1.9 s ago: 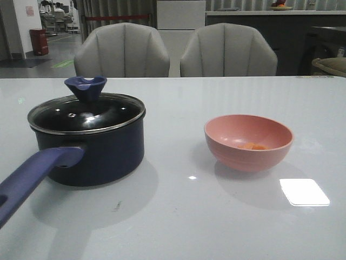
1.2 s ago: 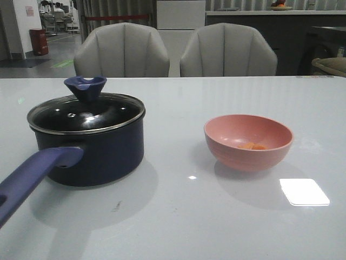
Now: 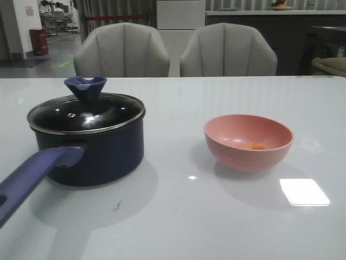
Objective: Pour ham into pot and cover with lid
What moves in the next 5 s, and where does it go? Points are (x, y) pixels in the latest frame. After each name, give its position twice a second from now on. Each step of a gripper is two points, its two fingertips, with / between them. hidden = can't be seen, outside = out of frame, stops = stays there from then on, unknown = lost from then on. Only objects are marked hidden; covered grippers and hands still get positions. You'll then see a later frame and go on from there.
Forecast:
glass lid with blue knob: (86, 110) (86, 110) (86, 110) (86, 110) (86, 110) (83, 102) (58, 71) (17, 102) (0, 144) (0, 158) (0, 159)
robot's left gripper: outside outside/(5, 40) (86, 82)/(125, 74) (103, 103)/(142, 100) (106, 124)/(144, 122) (113, 122)/(144, 120) (79, 71)/(112, 69) outside outside/(2, 171) outside/(14, 182) outside/(8, 127)

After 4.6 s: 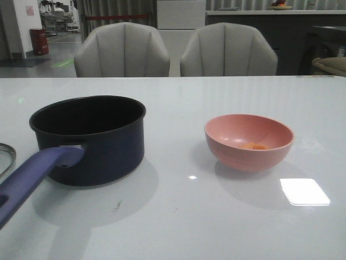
pink bowl: (249, 142) (249, 142) (249, 142) (249, 142) (249, 142) (249, 142) (249, 142) (248, 142) (236, 123) (194, 64) (115, 40)
orange ham slices: (253, 147) (253, 147) (253, 147) (253, 147) (253, 147) (253, 147) (253, 147) (253, 147) (240, 128) (197, 72) (118, 57)
robot's left gripper: outside/(17, 182) outside/(2, 96) outside outside stops
robot's right gripper: outside outside outside outside outside outside outside (280, 97)/(308, 100) (269, 110)/(279, 111) (217, 35)/(226, 36) (149, 5)/(158, 7)

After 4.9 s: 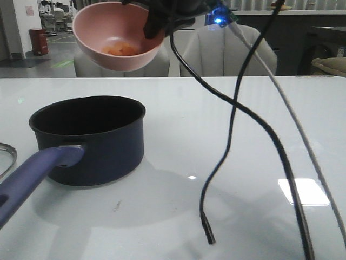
pink bowl: (119, 36) (104, 54) (89, 71) (103, 71) (137, 58) (193, 88) (250, 136) (251, 145) stops
orange ham slices: (120, 50) (112, 78) (104, 105) hidden hidden hidden hidden hidden hidden hidden hidden
robot's right gripper: (150, 12)/(160, 13) outside (110, 18)/(117, 8) (121, 16)/(132, 13) (141, 20)/(152, 23) (244, 63)/(255, 64) (278, 114)/(290, 115) (270, 105)/(300, 107) outside/(345, 2) outside outside

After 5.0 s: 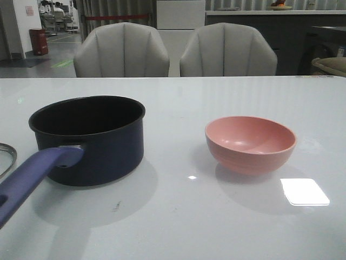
glass lid with blue knob: (0, 159) (0, 159) (0, 159) (0, 159) (0, 159) (0, 145) (11, 105) (42, 81) (75, 96) (85, 103) (76, 106)
robot's left gripper: outside outside outside outside outside/(8, 187) outside/(8, 184) outside/(23, 107) (82, 95)/(109, 92) (100, 109)/(127, 105) (111, 124)/(137, 120) (104, 118)/(132, 115)

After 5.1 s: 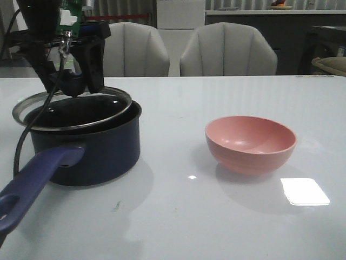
glass lid with blue knob: (72, 106) (76, 107) (80, 111) stops
robot's left gripper: (101, 118)/(129, 116) (104, 119)/(132, 116) (105, 122)/(138, 119) (116, 111)/(152, 107) (96, 46)/(134, 41) outside outside stops

